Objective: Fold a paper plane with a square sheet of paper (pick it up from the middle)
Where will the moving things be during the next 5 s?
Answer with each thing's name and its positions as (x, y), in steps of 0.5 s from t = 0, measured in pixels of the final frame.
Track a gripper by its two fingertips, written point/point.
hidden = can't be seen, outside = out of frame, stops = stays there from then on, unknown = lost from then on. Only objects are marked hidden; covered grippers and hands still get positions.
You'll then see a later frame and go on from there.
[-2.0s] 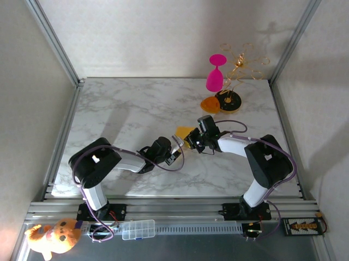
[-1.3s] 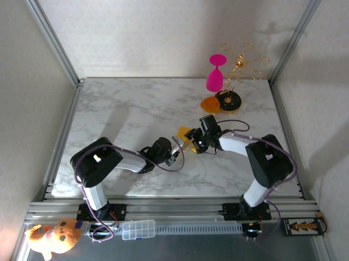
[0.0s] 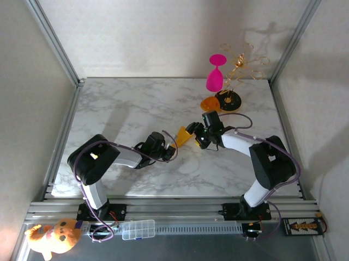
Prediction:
robot's left gripper: (174, 149)/(174, 149) (174, 148)/(174, 148) (175, 148)/(175, 149) (173, 146)/(176, 150) (168, 146)/(175, 153) (173, 147)/(178, 151) (172, 147)/(177, 151) (170, 149)/(175, 153) (169, 147)/(174, 152) (170, 147)/(174, 151) (172, 150)/(172, 150)
robot's right gripper: (187, 132)/(195, 141) (181, 137)/(188, 146) (182, 139)/(187, 145) (184, 142)/(185, 143) (185, 144)/(185, 144) (185, 144)/(185, 144) (185, 144)/(185, 144) (183, 143)/(184, 144) (183, 143)/(184, 144) (183, 142)/(184, 143) (181, 139)/(187, 145)

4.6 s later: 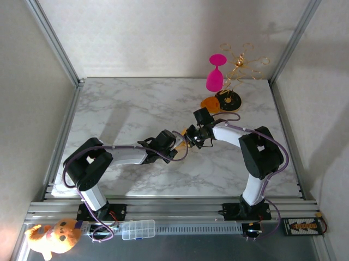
robot's left gripper: (170, 147)/(174, 151) (172, 150)/(172, 151) (177, 148)/(177, 148) (179, 153)/(179, 153) (181, 151)/(181, 151) (183, 150)/(183, 150) (184, 151)/(184, 151) (183, 152)/(183, 152) (182, 151)/(185, 151) (179, 150)/(183, 150) (179, 148)/(183, 149)
robot's right gripper: (183, 142)/(184, 143) (182, 137)/(189, 146) (187, 128)/(197, 139) (190, 126)/(201, 136) (196, 127)/(207, 135) (193, 135)/(202, 139) (188, 139)/(198, 142) stops

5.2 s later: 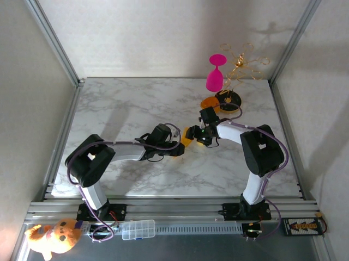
robot's right gripper: (188, 138)/(198, 142) (189, 139)/(198, 143) (189, 139)/(198, 143) (189, 139)/(198, 143) (188, 137)/(198, 142) (190, 135)/(196, 138) (181, 141)/(183, 141) (183, 141)/(186, 142) (185, 142)/(188, 143) (183, 142)/(187, 143) (182, 138)/(187, 140)

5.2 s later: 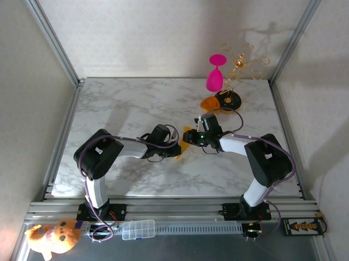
robot's left gripper: (181, 152)/(181, 152) (181, 152)/(181, 152) (181, 152)/(181, 152) (179, 153)/(181, 153) (178, 155)/(179, 155) (175, 153)/(177, 153) (181, 150)/(181, 150) (182, 154)/(182, 154) (182, 155)/(182, 155) (181, 156)/(181, 156) (177, 160)/(177, 160)

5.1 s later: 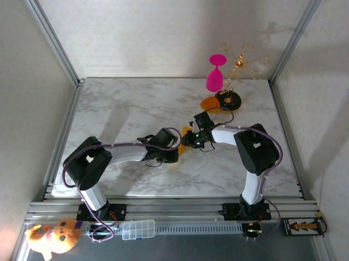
orange paper sheet: (185, 140) (179, 140) (175, 140) (175, 140) (175, 140) (175, 140) (176, 140) stops
robot's left gripper: (177, 158)/(177, 158) (172, 147)/(172, 147) (170, 151)/(170, 151) (170, 151)/(170, 151) (170, 151)/(170, 151) (170, 151)/(170, 151) (170, 151)/(170, 151) (171, 150)/(171, 150) (177, 144)/(177, 144) stops
robot's right gripper: (183, 145)/(185, 145) (176, 144)/(179, 145) (172, 145)/(174, 146) (172, 145)/(174, 146) (173, 136)/(175, 136) (176, 135)/(178, 135) (179, 134)/(181, 134) (181, 135)/(183, 136) (182, 135)/(184, 136) (181, 133)/(182, 133) (179, 140)/(179, 140)

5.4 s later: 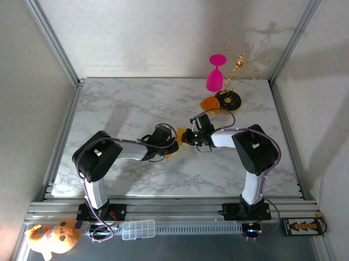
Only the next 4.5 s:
robot's left gripper: (177, 147)/(177, 147) (176, 147)/(176, 147) (176, 147)/(176, 147) (176, 147)/(176, 147) (176, 147)/(176, 147) (176, 147)/(176, 147) (177, 149)/(177, 149) (175, 155)/(175, 155) (176, 159)/(176, 159) (172, 165)/(172, 165)
robot's right gripper: (183, 139)/(183, 139) (196, 131)/(196, 131) (188, 133)/(188, 133) (195, 129)/(195, 129) (193, 129)/(194, 130) (184, 133)/(185, 133) (182, 139)/(182, 139) stops

